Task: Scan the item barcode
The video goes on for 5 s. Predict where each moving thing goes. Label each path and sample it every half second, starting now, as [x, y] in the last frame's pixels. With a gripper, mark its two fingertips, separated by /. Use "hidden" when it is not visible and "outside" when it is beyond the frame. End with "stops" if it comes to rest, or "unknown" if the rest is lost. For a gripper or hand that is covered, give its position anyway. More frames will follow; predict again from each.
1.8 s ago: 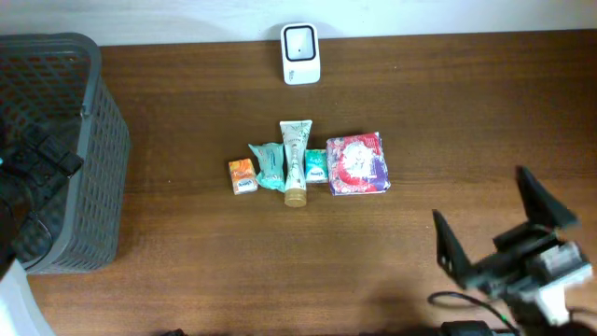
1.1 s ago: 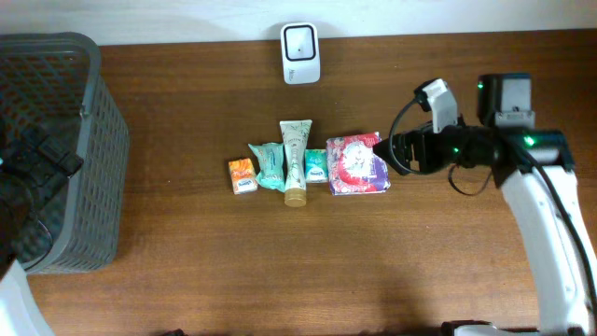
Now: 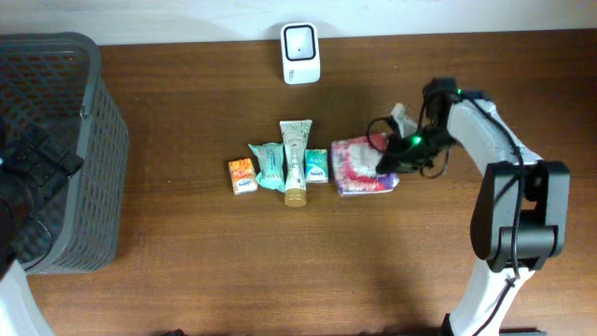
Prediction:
purple and red packet: [364, 165] [418, 166] [371, 161] [371, 161] [358, 145] [349, 114] [348, 71] [353, 73] [388, 114] [437, 169] [403, 168]
robot's right gripper: [379, 168]/[379, 169] [418, 159]/[431, 158] [336, 149]/[380, 142] [405, 136]/[439, 142] [380, 161]/[387, 163] [373, 90]/[373, 90] [372, 72]/[372, 72] [370, 74]/[370, 74] [372, 81]/[372, 81] [448, 152]/[448, 152] [325, 147]/[367, 144]

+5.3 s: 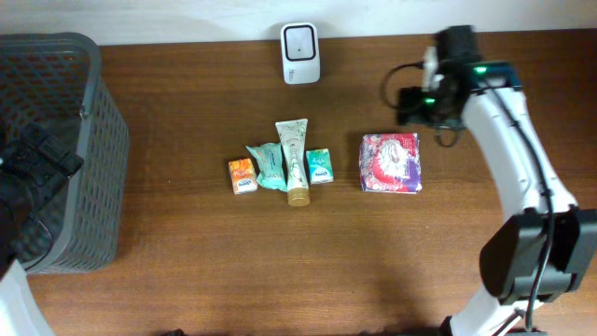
purple and red packet: [390, 163] [388, 166] [342, 104] [297, 37] [364, 12] [539, 106] [575, 125] stops
small teal tissue pack: [319, 166] [319, 166] [318, 166] [317, 165] [317, 165] [317, 165] [317, 165] [317, 165] [317, 168] [319, 166] [323, 121]
robot's right gripper: [401, 114]/[436, 118] [393, 161]/[400, 163] [300, 52]/[301, 52] [306, 30]/[306, 30] [392, 8]/[392, 8] [586, 85]/[584, 114] [471, 95]/[481, 126] [310, 160]/[344, 156] [318, 165]/[331, 163] [322, 169]/[322, 169] [322, 124]/[322, 124]

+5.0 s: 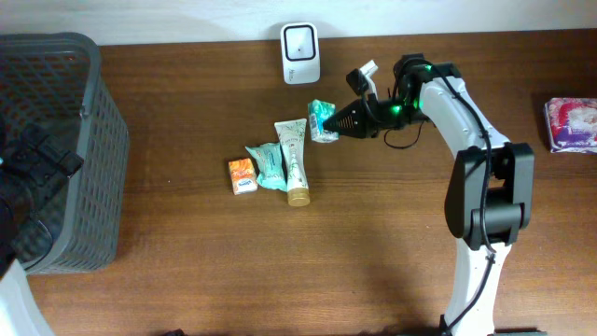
small teal tissue pack: [323, 121] [299, 134] [327, 115] [312, 121] [312, 121] [317, 139] hidden [302, 35] hidden hidden [594, 168]
robot's right gripper: [322, 124]/[322, 124] [299, 139]/[299, 139] [326, 119]/[326, 119] [311, 124]/[311, 124] [311, 124]/[311, 124] [321, 138]/[321, 138] [307, 30]/[308, 30] [300, 31]/[300, 31] [397, 14]/[397, 14] outside outside

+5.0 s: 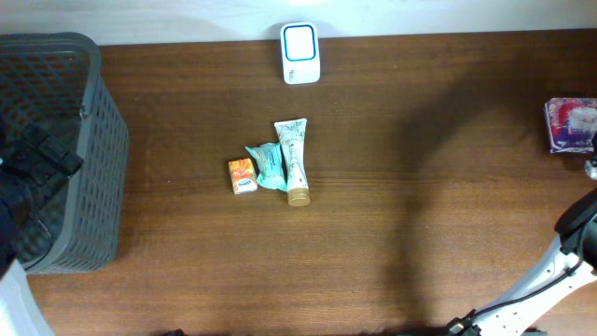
purple and red packet: [575, 125] [563, 103] stops
small teal tissue pack: [594, 168] [568, 136] [563, 143] stops
white tube with gold cap: [295, 161] [295, 161] [295, 161] [295, 162] [294, 162] [293, 162] [294, 162] [336, 158] [369, 154] [365, 155] [360, 155]
robot's right gripper: outside [562, 126]/[563, 131] [583, 121]/[588, 146] [433, 109]/[456, 127] [307, 144]/[341, 141] [292, 157]/[318, 156] [274, 165]/[297, 162] [296, 166]/[296, 166] [372, 160]/[377, 159] [327, 172]/[356, 162] [319, 153]/[358, 141]

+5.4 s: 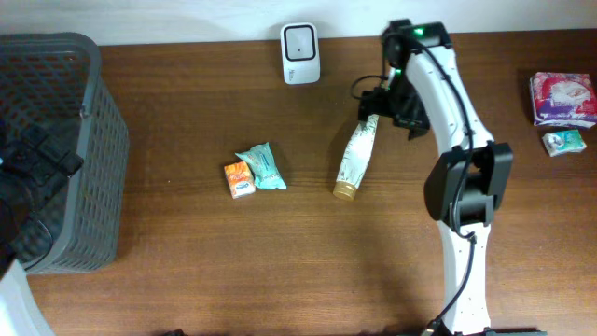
white tube with gold cap: [357, 156] [359, 157] [360, 159] [362, 161] [354, 162] [346, 163] [344, 162] [343, 161] [345, 160] [353, 158] [372, 153]
robot's right gripper: [362, 129]/[403, 139] [343, 150]/[379, 164] [342, 157]/[373, 163] [355, 156]/[358, 157] [370, 146]/[371, 146] [335, 163]/[352, 160] [337, 152]/[378, 148] [330, 156]/[361, 158] [344, 159]/[345, 160] [333, 154]/[335, 154] [371, 148]/[371, 148]

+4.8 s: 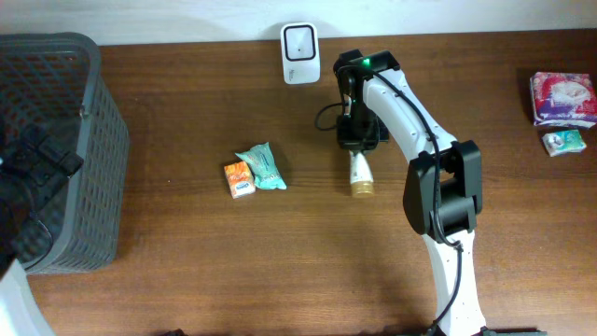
white tube with gold cap: [359, 157] [356, 155] [328, 159] [328, 159] [327, 159] [309, 136] [291, 122] [306, 143] [317, 158] [321, 156] [346, 144]
robot's right gripper: [358, 153]/[358, 153] [346, 153]/[350, 152] [296, 171]/[317, 166] [335, 141]/[373, 143] [333, 162]/[341, 166] [319, 154]/[319, 154] [281, 106]/[281, 106] [294, 122]/[299, 119] [305, 151]/[332, 141] [321, 166]/[321, 166] [342, 147]/[342, 147]

